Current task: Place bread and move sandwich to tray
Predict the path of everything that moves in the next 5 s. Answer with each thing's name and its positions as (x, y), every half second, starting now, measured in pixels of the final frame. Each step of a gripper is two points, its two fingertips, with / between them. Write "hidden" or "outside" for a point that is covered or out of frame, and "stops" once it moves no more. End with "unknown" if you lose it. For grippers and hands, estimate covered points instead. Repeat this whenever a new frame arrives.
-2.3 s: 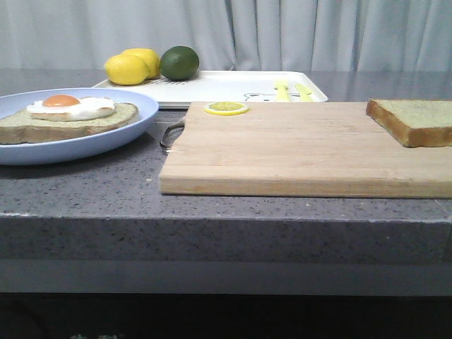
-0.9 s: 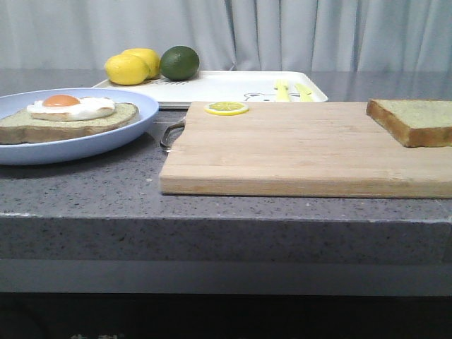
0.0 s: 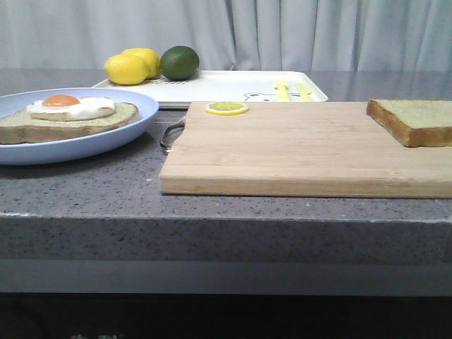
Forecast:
plain bread slice: (425, 122) (425, 122) (425, 122) (425, 122) (425, 122) (425, 122) (422, 120) (426, 61) hidden hidden hidden

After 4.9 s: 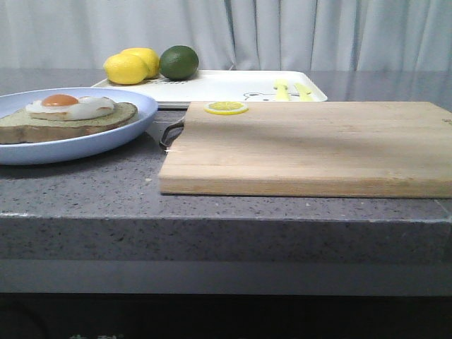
plain bread slice: hidden (37, 66) (48, 86) (60, 91) (66, 93) stops
right gripper: outside (69, 30)/(88, 44) (87, 43)/(109, 64) (100, 39)/(128, 71) outside outside outside outside outside outside outside

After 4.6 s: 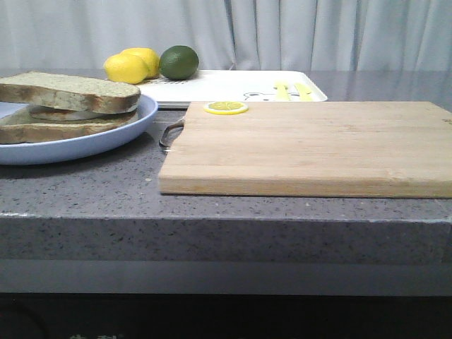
plain bread slice: (66, 93) (66, 93) (66, 93) (66, 89) (80, 65) (132, 13) (175, 29) (181, 62) stops
blue plate: (56, 126) (56, 126) (56, 126) (56, 124) (68, 98) (118, 40) (165, 54) (169, 84) stops
bread slice with egg: (64, 125) (64, 125) (63, 125) (63, 122) (75, 96) (128, 40) (173, 52) (178, 80) stops
fried egg: (71, 108) (71, 108) (71, 108) (71, 106) (83, 82) (134, 27) (174, 43) (179, 74) stops
left gripper: outside outside outside outside outside (52, 31)/(44, 42) (106, 54)/(98, 62) (113, 74)/(102, 86) outside outside outside

